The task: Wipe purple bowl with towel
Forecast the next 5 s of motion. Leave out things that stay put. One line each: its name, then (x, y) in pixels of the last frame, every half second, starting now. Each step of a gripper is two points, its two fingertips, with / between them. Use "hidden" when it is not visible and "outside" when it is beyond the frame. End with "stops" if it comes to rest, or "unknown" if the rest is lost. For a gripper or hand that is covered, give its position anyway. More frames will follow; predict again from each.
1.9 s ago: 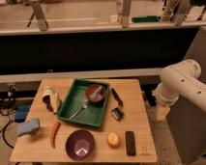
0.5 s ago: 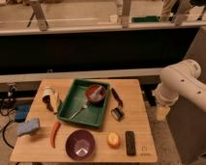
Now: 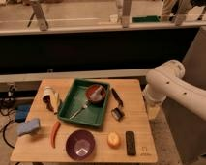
robot's right gripper: (150, 118)/(143, 95) (149, 118)/(139, 95) (145, 117)/(133, 95) (141, 115)/(128, 93) (137, 113)/(123, 92) (133, 106)/(118, 87) (128, 104)/(113, 85) (123, 100)/(108, 83) (120, 98)/(105, 81) (119, 96)/(103, 80) (116, 95)/(101, 80)

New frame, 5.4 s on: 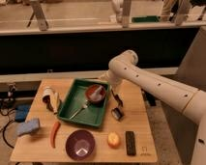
robot's right gripper: (115, 94)/(99, 80) (113, 94)/(97, 80) (111, 94)/(95, 82) (108, 94)/(91, 82) (106, 92)/(89, 82) (102, 93)/(87, 84) (101, 96)/(86, 88) (100, 97)/(86, 90) (102, 98)/(88, 90) (101, 99)/(91, 93) (98, 98)/(93, 94)

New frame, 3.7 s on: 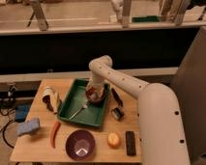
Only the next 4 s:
small grey towel: (96, 94) (95, 94) (94, 93) (94, 92) (93, 92) (92, 91) (92, 91) (91, 90) (90, 89)
robot's right gripper: (100, 98)/(86, 90) (102, 98)/(90, 91) (99, 98)/(93, 94) (98, 98)/(92, 94) (97, 92)/(96, 92) (96, 92)/(95, 91) (95, 90)/(94, 89) (94, 89)/(93, 88) (92, 88)/(91, 88)

